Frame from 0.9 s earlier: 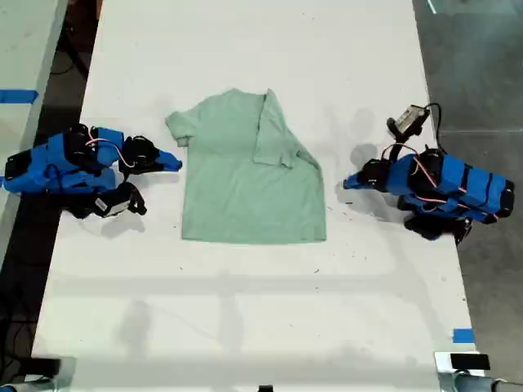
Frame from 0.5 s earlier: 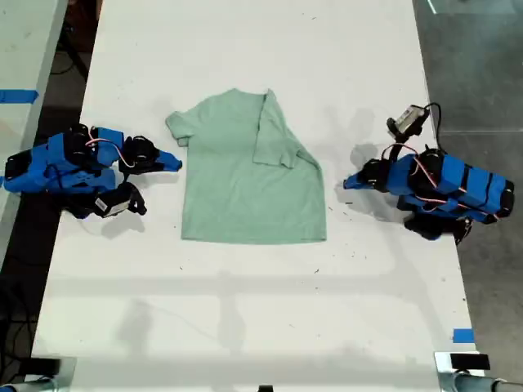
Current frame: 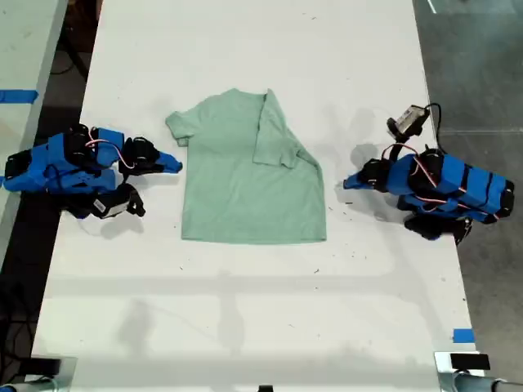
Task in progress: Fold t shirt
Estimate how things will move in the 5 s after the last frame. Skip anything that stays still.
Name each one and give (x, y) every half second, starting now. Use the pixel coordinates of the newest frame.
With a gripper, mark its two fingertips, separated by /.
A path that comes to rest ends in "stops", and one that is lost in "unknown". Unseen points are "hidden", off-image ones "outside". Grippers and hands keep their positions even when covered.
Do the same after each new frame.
robot's left gripper: (183, 170)/(183, 170) (183, 115)/(187, 113) (172, 101)/(182, 99) (176, 113)/(186, 111) (180, 112)/(181, 112) (236, 126)/(237, 126) (253, 150)/(264, 150) (219, 112)/(220, 112) (179, 151)/(179, 151) (186, 161)/(186, 161) (185, 160)/(185, 160)

